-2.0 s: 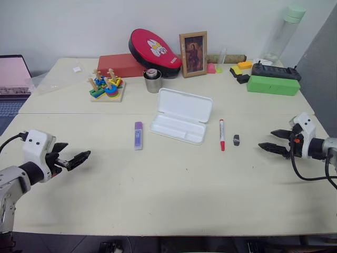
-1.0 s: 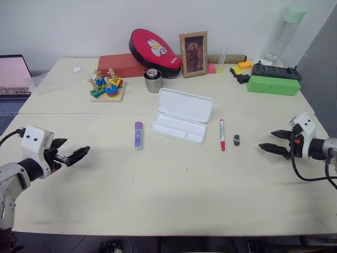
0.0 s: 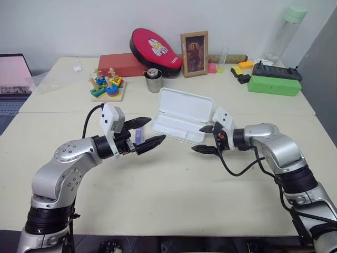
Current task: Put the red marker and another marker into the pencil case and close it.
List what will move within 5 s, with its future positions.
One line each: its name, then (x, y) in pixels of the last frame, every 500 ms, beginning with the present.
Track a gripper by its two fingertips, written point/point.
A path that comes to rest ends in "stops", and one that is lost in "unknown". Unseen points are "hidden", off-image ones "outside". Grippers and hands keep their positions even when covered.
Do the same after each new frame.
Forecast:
white plastic pencil case: (182, 116) (182, 116) (182, 116) (182, 117) (181, 127) (177, 144) (176, 149) stops
red and white marker: (222, 135) (222, 135) (222, 135) (222, 135) (222, 135) (222, 135) (222, 135) (222, 135) (222, 135) (220, 134) (215, 134)
left gripper: (152, 119)/(166, 136) (154, 118)/(168, 137) (150, 117)/(165, 135) (148, 117)/(164, 134) (140, 131)/(155, 149) (137, 137)/(153, 156) (138, 135)/(154, 155) (141, 134)/(156, 154) (159, 131)/(171, 153) (174, 131)/(184, 155) (181, 128)/(189, 153)
right gripper: (199, 130)/(191, 148) (189, 135)/(181, 152) (187, 137)/(182, 147) (186, 139)/(183, 143) (192, 151)/(190, 154) (192, 168)/(192, 171) (191, 173)/(191, 176) (189, 164)/(189, 179) (210, 143)/(204, 162) (222, 139)/(211, 150) (224, 140)/(212, 144)

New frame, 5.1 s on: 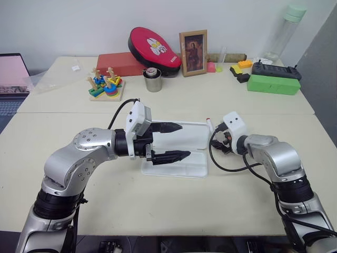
red and white marker: (214, 133) (212, 134) (222, 107) (193, 135) (184, 152) (180, 156) (182, 153) stops
left gripper: (183, 127)/(191, 153) (182, 127)/(191, 152) (174, 122)/(185, 146) (130, 150)/(145, 169) (125, 145)/(141, 164) (125, 139)/(142, 157) (122, 120)/(142, 135) (114, 120)/(136, 127) (113, 132)/(136, 133) (121, 136)/(142, 136) (124, 137)/(144, 138)
right gripper: (224, 140)/(212, 142) (218, 137)/(214, 140) (228, 112)/(224, 116) (203, 135)/(201, 142) (192, 147)/(191, 156) (188, 148)/(187, 162) (189, 141)/(187, 167) (188, 114)/(183, 138) (189, 94)/(180, 117) stops

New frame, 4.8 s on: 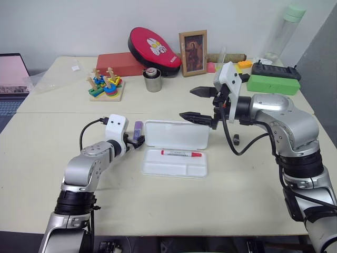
purple highlighter: (137, 135) (136, 135) (136, 135) (136, 135) (134, 134) (133, 133) (129, 92) (165, 122) (166, 155) (164, 167) (165, 169)
left gripper: (124, 137)/(144, 138) (124, 137)/(144, 138) (124, 137)/(144, 138) (125, 137)/(144, 138) (127, 135)/(140, 137) (128, 135)/(138, 137) (123, 97)/(135, 99) (160, 120)/(165, 131) (163, 148)/(163, 161) (162, 160)/(161, 172) (167, 155)/(166, 176)
right gripper: (190, 92)/(179, 114) (189, 96)/(180, 119) (188, 101)/(181, 125) (188, 104)/(181, 129) (188, 104)/(181, 129) (188, 104)/(181, 129) (193, 93)/(187, 119) (212, 92)/(206, 118) (215, 123)/(210, 150) (214, 130)/(209, 157) (215, 128)/(209, 154)

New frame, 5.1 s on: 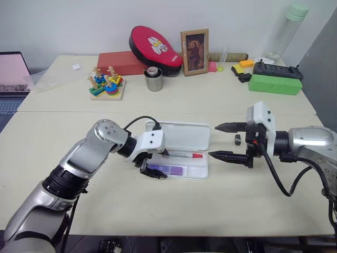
white plastic pencil case: (176, 150) (176, 150) (176, 150) (176, 150) (176, 150) (176, 150) (176, 150) (175, 150) (173, 150) (173, 152) (172, 158)
small black eraser: (238, 140) (237, 140) (238, 140) (225, 150) (211, 161) (200, 169) (195, 173) (194, 173) stops
left gripper: (168, 154)/(167, 177) (204, 109)/(216, 132) (202, 108)/(215, 132) (193, 118)/(202, 144) (183, 129)/(189, 156) (175, 137)/(179, 166) (175, 134)/(179, 162) (156, 111)/(168, 135) (138, 104)/(155, 125) (134, 103)/(152, 123) (137, 114)/(152, 136)
right gripper: (215, 128)/(209, 153) (242, 136)/(224, 142) (241, 138)/(233, 140) (225, 148)/(219, 151) (209, 158)/(206, 161) (196, 166)/(194, 170) (195, 160)/(190, 174) (191, 108)/(183, 129) (189, 103)/(183, 114) (185, 118)/(184, 121) (185, 137)/(184, 139)

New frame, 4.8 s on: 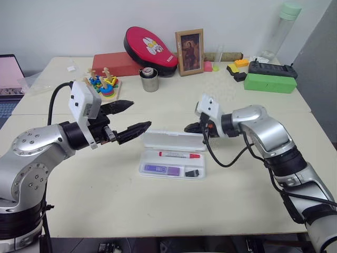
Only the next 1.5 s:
white plastic pencil case: (173, 154) (172, 163) stops
left gripper: (134, 102)/(152, 123) (142, 132)/(152, 155) (144, 134)/(153, 159) (116, 116)/(134, 130)
right gripper: (185, 128)/(184, 131) (184, 150)/(183, 152) (183, 163)/(183, 165) (201, 134)/(198, 139)

